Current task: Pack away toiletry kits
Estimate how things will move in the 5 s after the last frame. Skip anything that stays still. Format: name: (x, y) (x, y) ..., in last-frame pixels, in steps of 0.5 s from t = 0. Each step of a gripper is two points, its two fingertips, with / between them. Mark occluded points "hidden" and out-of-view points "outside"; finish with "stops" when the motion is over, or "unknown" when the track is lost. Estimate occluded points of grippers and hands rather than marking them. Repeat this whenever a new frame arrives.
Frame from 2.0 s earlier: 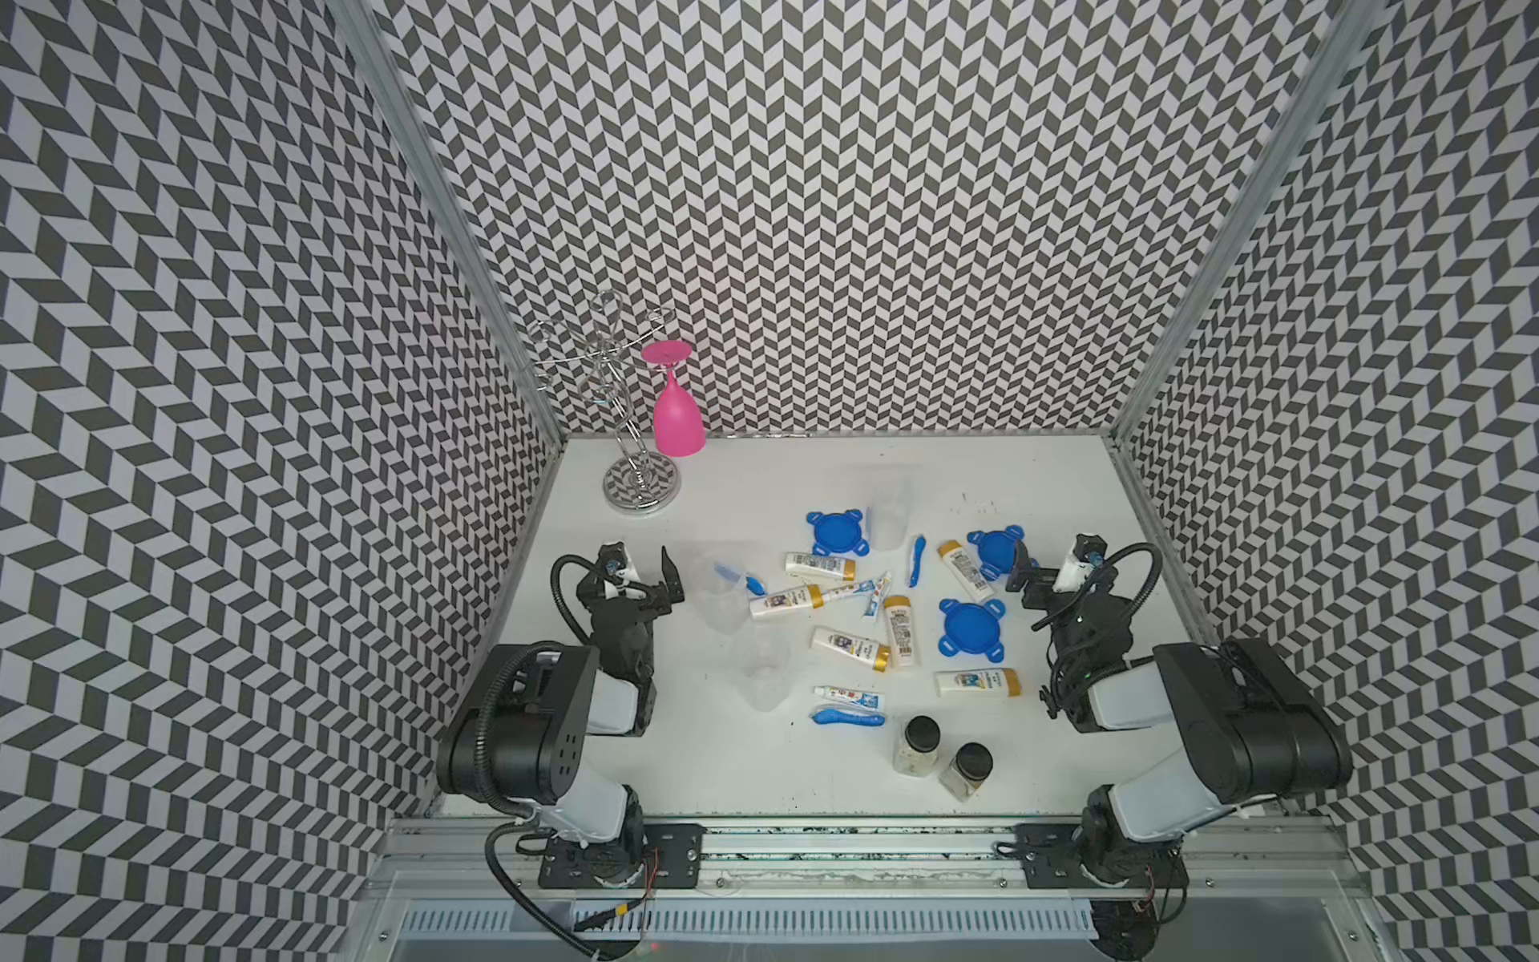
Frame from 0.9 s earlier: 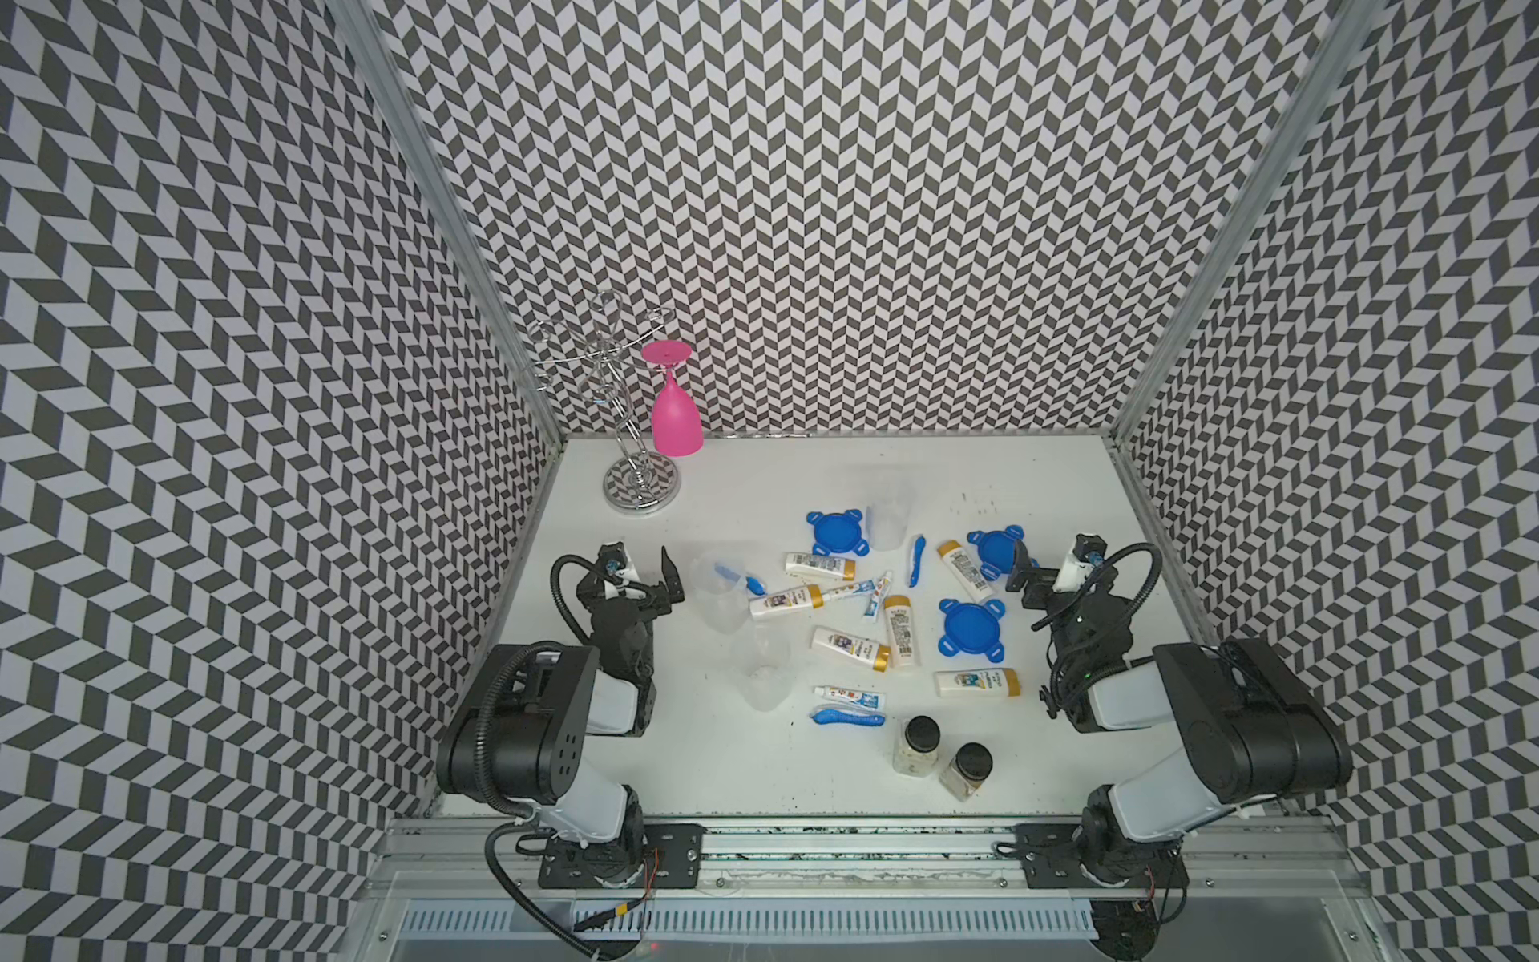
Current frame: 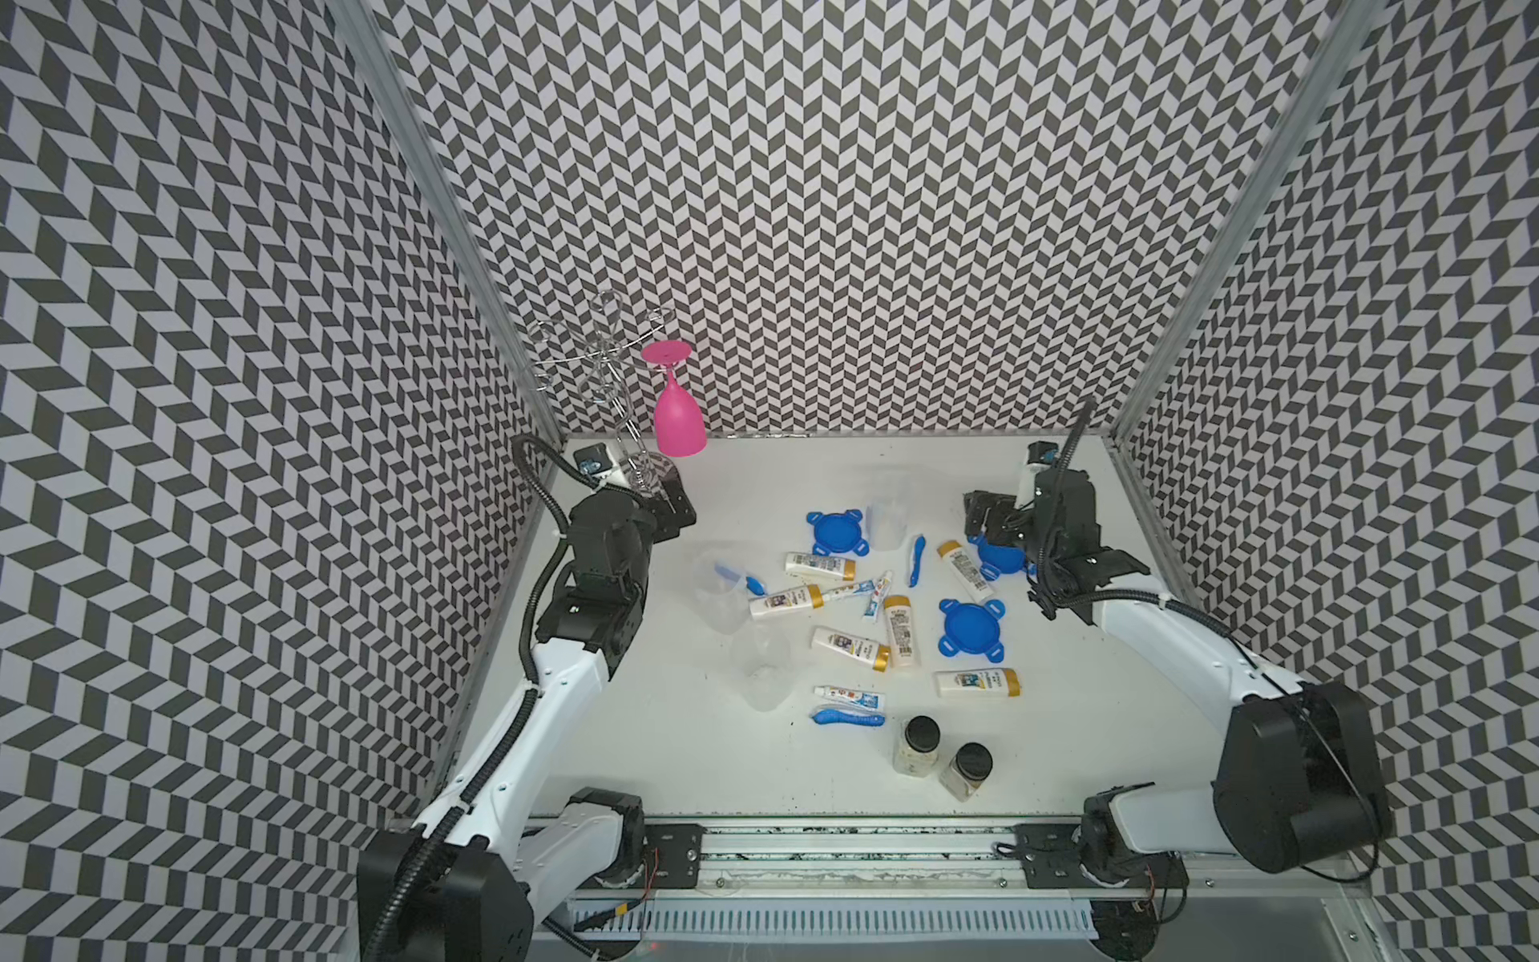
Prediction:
white bottle with yellow cap: (976, 683) (976, 683) (976, 683) (975, 681) (970, 675) (969, 672) (972, 667) (963, 636) (949, 598) (928, 599) (894, 606)
blue lid with tabs: (971, 628) (971, 628) (971, 628) (968, 625) (956, 614) stops
robot's left gripper: (613, 491)/(677, 472) (727, 543)/(787, 546) (737, 534)/(796, 543) (733, 530)/(793, 541) (729, 531)/(789, 539) (715, 530)/(776, 538) (738, 526)/(796, 535) (791, 552)/(842, 563) (843, 565)/(886, 578) (909, 569)/(947, 584) (922, 581)/(928, 583)
robot's right gripper: (968, 497)/(1027, 505) (937, 589)/(993, 598) (953, 658)/(1005, 684) (951, 670)/(994, 699) (950, 660)/(990, 676) (953, 680)/(988, 684) (963, 677)/(986, 680) (955, 638)/(977, 639) (933, 593)/(952, 590) (906, 609)/(921, 601) (894, 615)/(912, 601)

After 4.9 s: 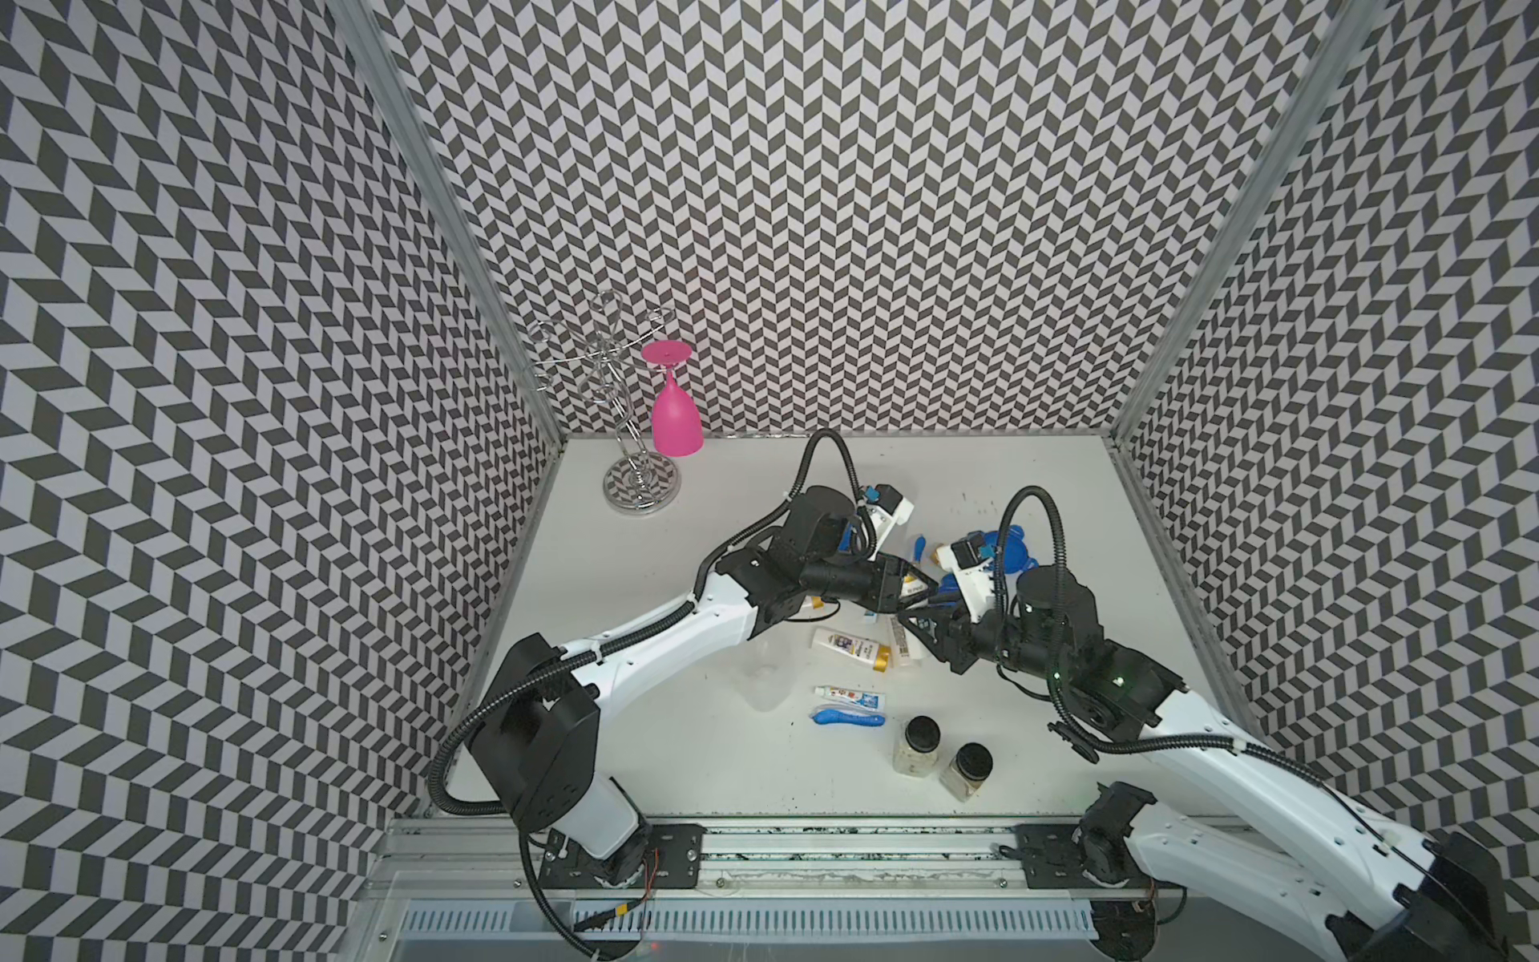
white bottle with yellow cap: (914, 613) (838, 591) (753, 601) (737, 616) (743, 632) (754, 647) (760, 670) stops
white bottle with yellow cap: (902, 630) (902, 630) (902, 630) (903, 630) (904, 629) (905, 625) (910, 606) (896, 588) (875, 580) (839, 583) (772, 596)
robot's left gripper: (922, 582)/(936, 587) (833, 557)/(845, 560) (743, 577)/(757, 578) (740, 588)/(754, 589) (744, 612)/(757, 614) (745, 620)/(768, 624) (739, 595)/(798, 603) (807, 580)/(866, 593) (859, 557)/(898, 560) (847, 556)/(856, 556) (751, 566)/(764, 569)
robot's right gripper: (899, 616)/(913, 605) (866, 590)/(907, 560) (869, 629)/(913, 613) (891, 649)/(930, 637) (897, 656)/(931, 646) (901, 643)/(928, 634) (913, 641)/(925, 637) (889, 601)/(899, 593) (876, 609)/(885, 599) (850, 605)/(872, 580) (876, 585)/(928, 563)

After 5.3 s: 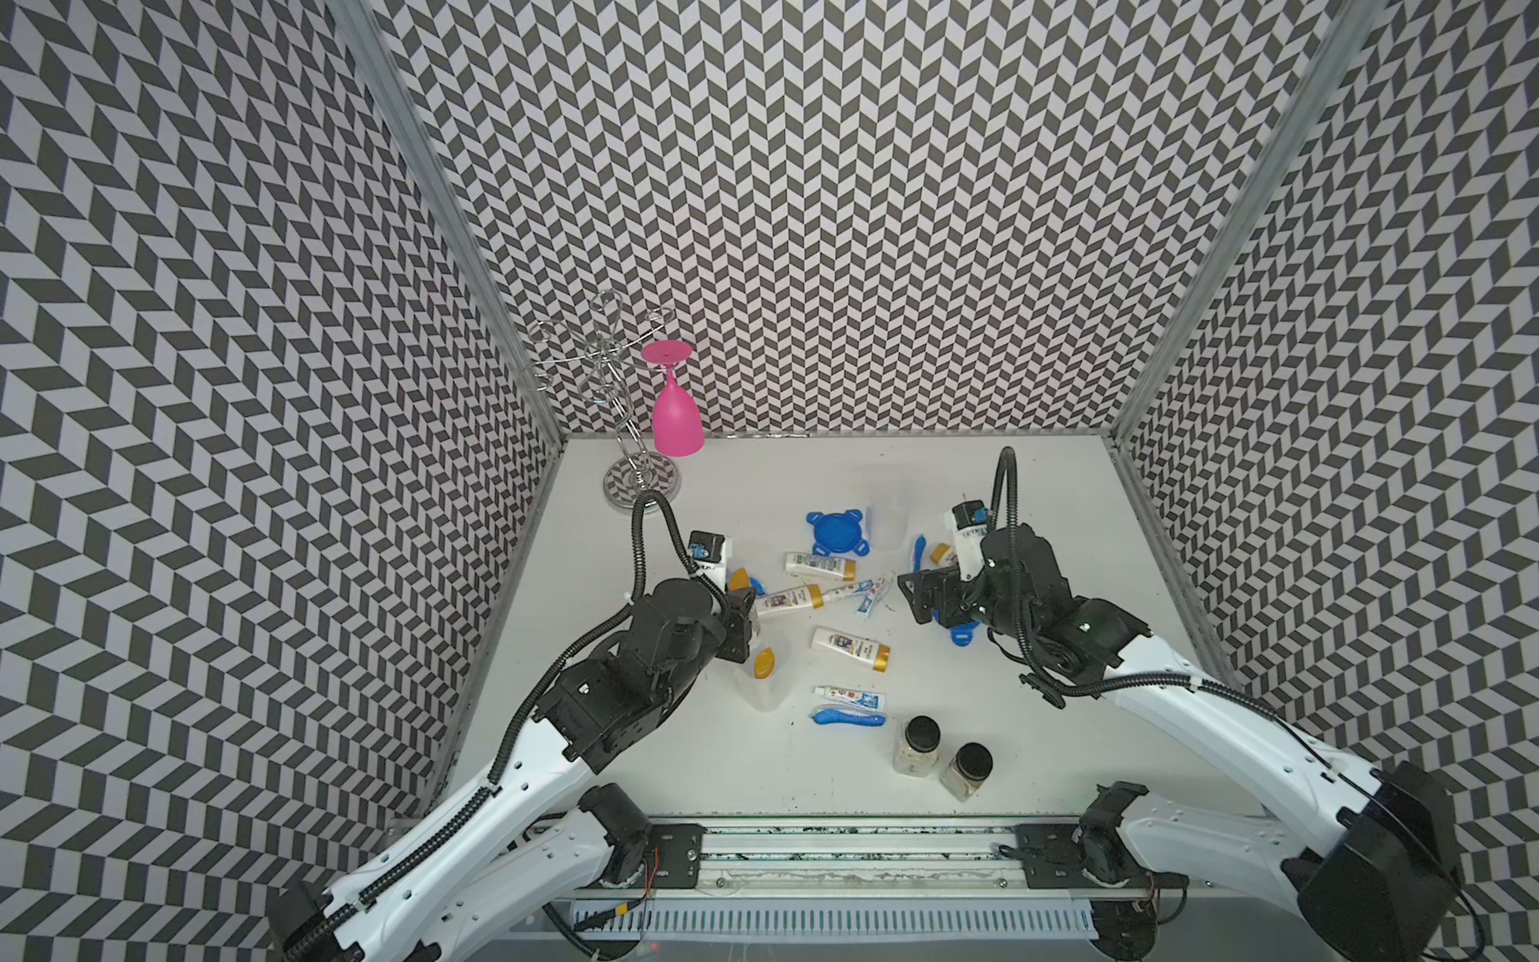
white bottle with yellow cap: (736, 604) (739, 612) (746, 624) (750, 636) (762, 675) stops
small toothpaste tube: (849, 697) (849, 697) (849, 697) (849, 697) (849, 697) (849, 697) (849, 697) (852, 694) (853, 670) (839, 630) (831, 635)
robot's left gripper: (736, 587)/(750, 590) (741, 598)/(754, 602) (742, 604)/(756, 608) (738, 606)/(758, 611) (733, 605)/(764, 612) (724, 592)/(779, 598) (722, 605)/(772, 603) (717, 605)/(767, 600) (729, 608)/(776, 609) (782, 610)/(826, 617) (806, 611)/(837, 614)
robot's right gripper: (900, 580)/(954, 569) (920, 573)/(976, 570) (941, 592)/(996, 595) (943, 587)/(995, 589) (912, 595)/(957, 595) (868, 655)/(899, 634) (846, 699)/(864, 676) (846, 697)/(858, 681) (857, 677)/(861, 673) (830, 633)/(834, 627) (820, 634)/(825, 627)

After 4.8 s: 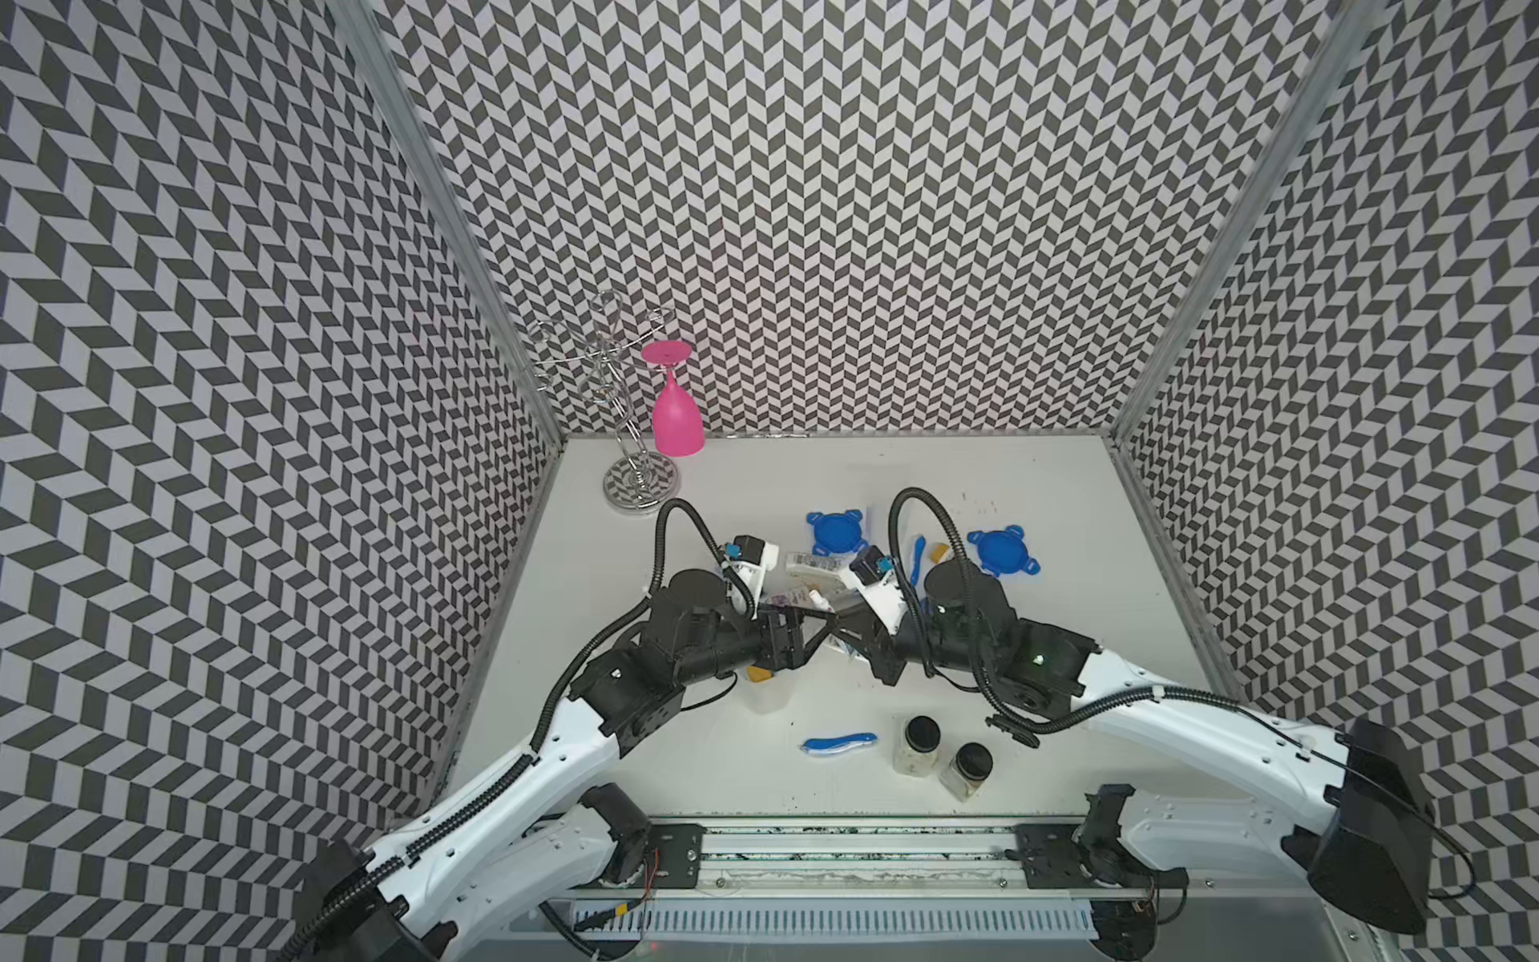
small toothpaste tube: (834, 620) (824, 665) (816, 700) (818, 700) (820, 700) (822, 697) (840, 672) (834, 626) (829, 618) (813, 612) (786, 616)
robot's left gripper: (802, 615)/(836, 619) (820, 609)/(826, 609) (790, 605)/(792, 606) (740, 619)/(783, 618) (726, 617)/(769, 612) (718, 622)/(762, 617) (732, 626)/(780, 625) (781, 595)/(823, 593) (817, 599)/(843, 598) (823, 599)/(825, 599) (773, 586)/(775, 586)
robot's right gripper: (826, 629)/(830, 622) (817, 636)/(821, 628) (824, 653)/(843, 624) (833, 715)/(860, 684) (817, 724)/(842, 695) (823, 706)/(829, 700) (848, 680)/(851, 677) (835, 645)/(838, 642) (830, 642)/(832, 639) (818, 631)/(821, 627) (820, 672)/(845, 628)

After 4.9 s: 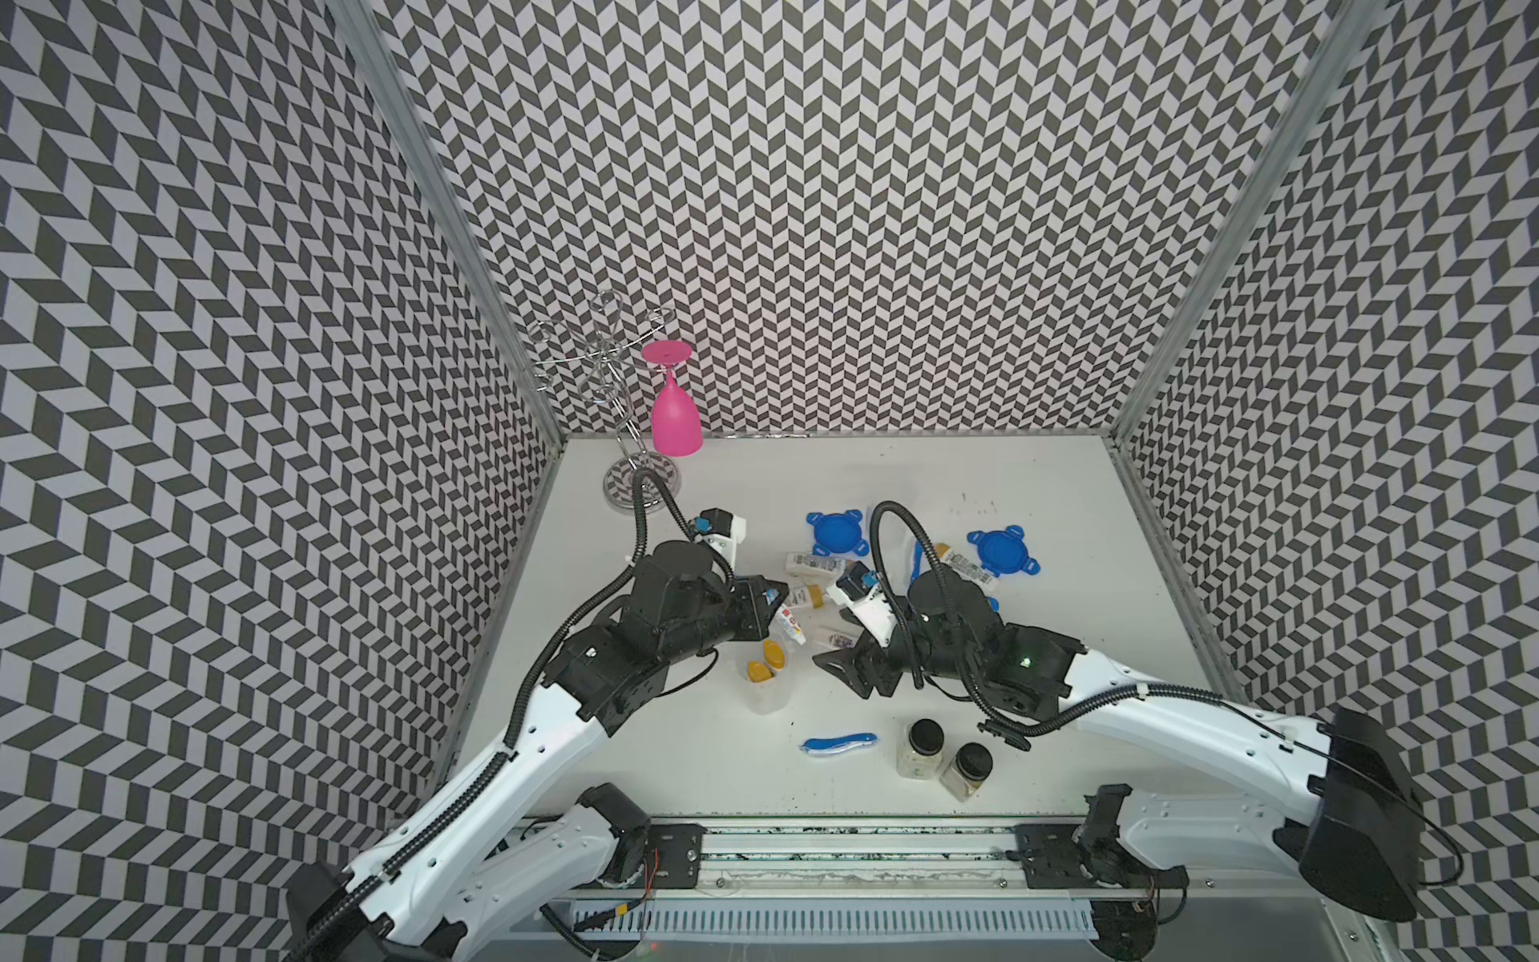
blue folding toothbrush: (839, 743) (839, 743) (839, 743) (839, 743) (839, 741) (839, 738) (840, 719) (845, 683) (844, 643) (833, 621) (808, 615)
robot's left gripper: (785, 590)/(788, 590) (759, 597)/(761, 597) (748, 606)/(751, 606) (735, 613)/(749, 614) (719, 614)/(759, 615) (702, 608)/(743, 605) (690, 604)/(731, 600) (701, 605)/(754, 604) (759, 599)/(811, 599) (797, 602)/(833, 599) (812, 599)/(816, 599)
robot's right gripper: (814, 660)/(840, 618) (839, 731)/(859, 684) (838, 763)/(855, 715) (837, 767)/(855, 721) (834, 753)/(848, 718) (835, 755)/(848, 723) (826, 733)/(834, 719) (841, 695)/(850, 683) (828, 646)/(838, 633) (819, 629)/(829, 615) (801, 629)/(818, 605)

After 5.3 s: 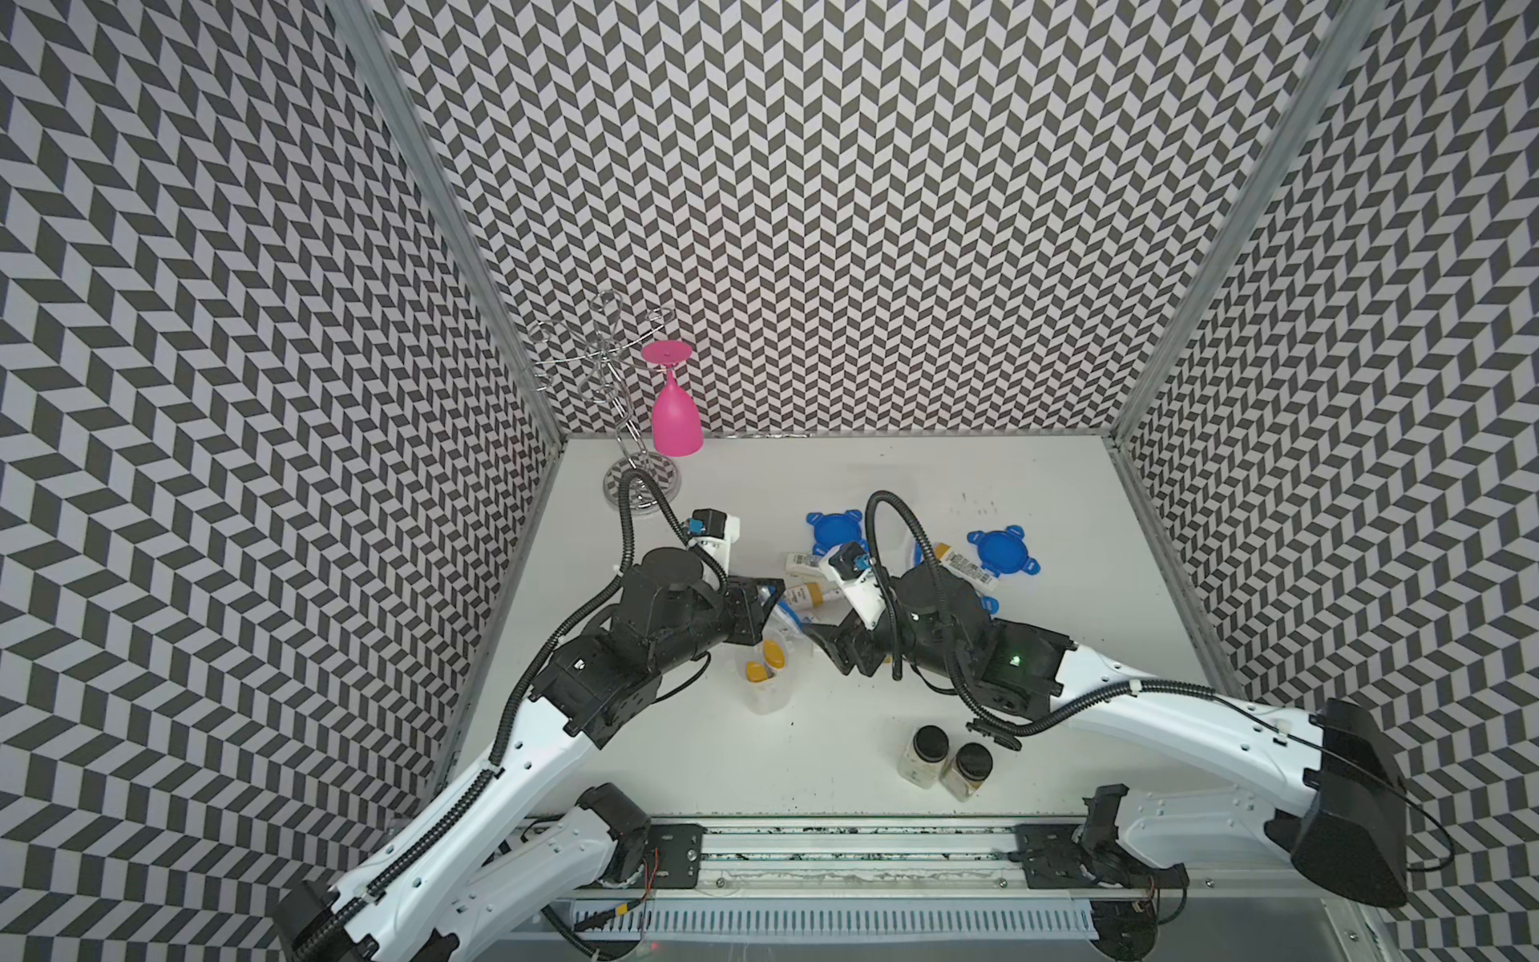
blue folding toothbrush: (791, 613) (753, 613) (750, 637) hidden hidden hidden (755, 659) stops
small toothpaste tube: hidden (868, 594) (868, 594) (868, 594) (873, 594) (878, 594) (880, 593) (868, 588) (855, 586) (837, 589) (803, 589)
robot's left gripper: (774, 584)/(781, 585) (743, 589)/(751, 590) (744, 609)/(754, 611) (753, 618)/(762, 621) (739, 615)/(774, 625) (730, 610)/(769, 620) (729, 594)/(768, 602) (772, 564)/(825, 575) (808, 553)/(850, 560) (836, 574)/(845, 576) (798, 567)/(805, 568)
robot's right gripper: (805, 622)/(840, 582) (869, 581)/(908, 570) (867, 605)/(903, 598) (859, 603)/(890, 599) (866, 599)/(890, 596) (875, 593)/(899, 588) (896, 602)/(901, 600) (890, 565)/(894, 562) (843, 590)/(846, 586) (833, 596)/(836, 593) (817, 596)/(866, 560)

